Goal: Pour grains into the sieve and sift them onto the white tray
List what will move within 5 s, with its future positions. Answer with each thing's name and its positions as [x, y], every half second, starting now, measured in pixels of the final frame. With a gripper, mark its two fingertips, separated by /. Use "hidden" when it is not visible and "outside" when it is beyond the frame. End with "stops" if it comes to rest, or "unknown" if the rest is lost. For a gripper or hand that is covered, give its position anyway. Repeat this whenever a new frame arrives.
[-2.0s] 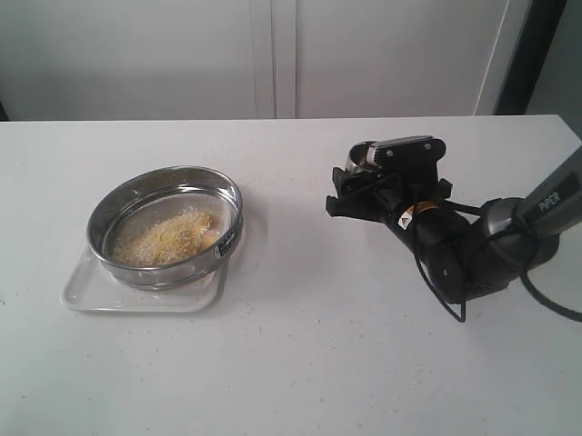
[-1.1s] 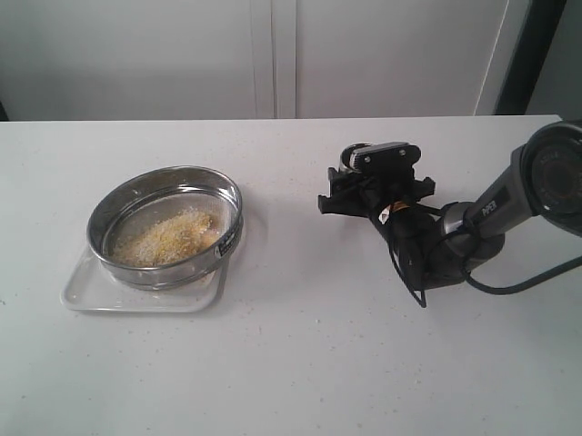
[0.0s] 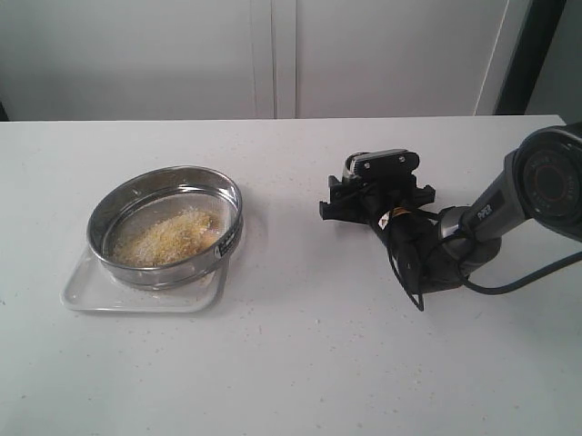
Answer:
robot's right gripper: [333, 182]/[381, 174] [334, 182]/[384, 174] [331, 182]/[388, 174] [330, 161]/[390, 153] [329, 124]/[392, 116] [351, 111]/[381, 108] [387, 140]/[387, 140] [505, 195]/[505, 195] outside outside outside

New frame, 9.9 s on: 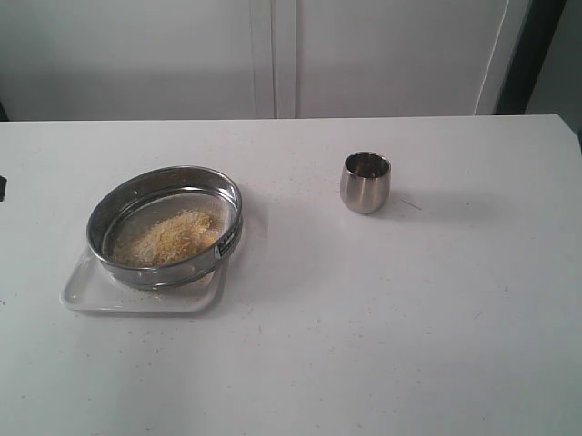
round metal sieve: [165, 226] [165, 226] [165, 226] [165, 226] [165, 226] [165, 226] [165, 226] [167, 227] [161, 221] [154, 216] [148, 222]
robot's left gripper: outside [6, 193]/[11, 192] [105, 187]/[108, 187] [100, 194]/[103, 195] [88, 189]/[121, 194] [94, 218]/[124, 222] [105, 233]/[118, 235] [110, 234]/[119, 234] [103, 220]/[111, 221] [84, 227]/[92, 227] [89, 229]/[97, 229]

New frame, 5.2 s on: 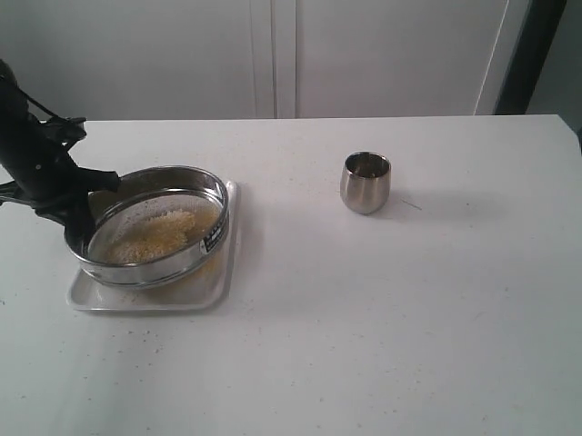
round metal sieve: [146, 226] [147, 204] [149, 210] [150, 224] [151, 205] [153, 187] [164, 175] [145, 203] [146, 193] [145, 153] [145, 169]
robot's left gripper: [86, 237]/[94, 236] [87, 225]/[95, 224] [92, 233]/[100, 233] [98, 195]/[105, 195] [99, 198]/[106, 198] [92, 198]/[100, 198] [100, 202]/[108, 203] [104, 194]/[111, 196] [101, 178]/[109, 178] [94, 186]/[102, 187] [98, 167]/[105, 167]

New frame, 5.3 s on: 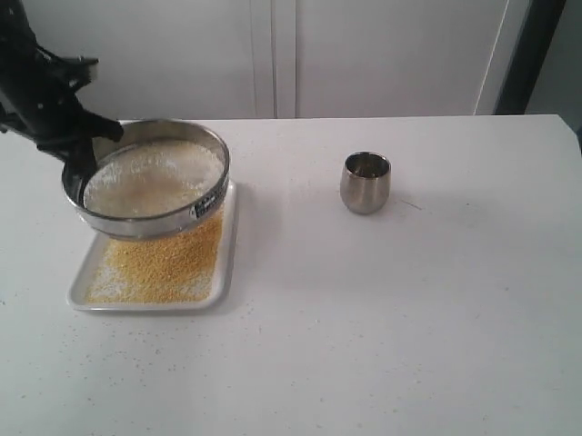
round metal sieve: [145, 179] [158, 198] [159, 195] [158, 188] [159, 171] [168, 187] [154, 184] [148, 187] [157, 188] [169, 171] [155, 191]
robot's left gripper: [90, 165]/[97, 166] [114, 197]/[120, 198] [100, 200]/[107, 201] [98, 173]/[106, 174] [110, 168]/[117, 168] [122, 166]/[130, 166] [103, 197]/[110, 198] [101, 189]/[108, 190] [106, 183]/[114, 185] [107, 180]/[114, 181] [88, 189]/[96, 189]

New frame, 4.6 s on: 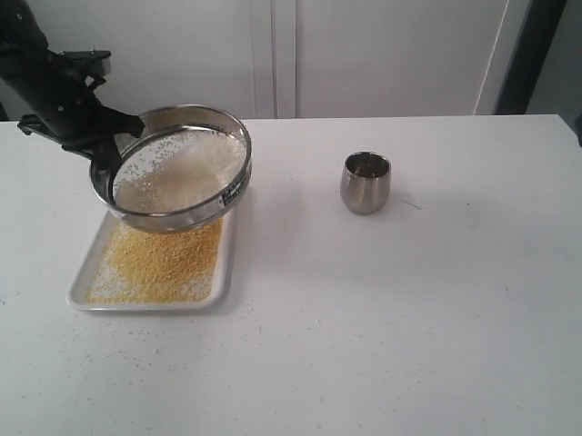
round metal sieve: [171, 168] [151, 197] [165, 203] [158, 202] [151, 200] [145, 194] [142, 191] [167, 198] [234, 210] [313, 221] [362, 250]
robot's left gripper: [114, 162]/[121, 162] [90, 200]/[98, 200] [110, 199]/[117, 199] [89, 206]/[97, 205] [90, 210]/[98, 210] [77, 189]/[85, 189] [63, 179]/[73, 180] [95, 186]/[104, 187] [174, 196]/[182, 198] [266, 193]/[274, 195] [310, 233]/[319, 236]

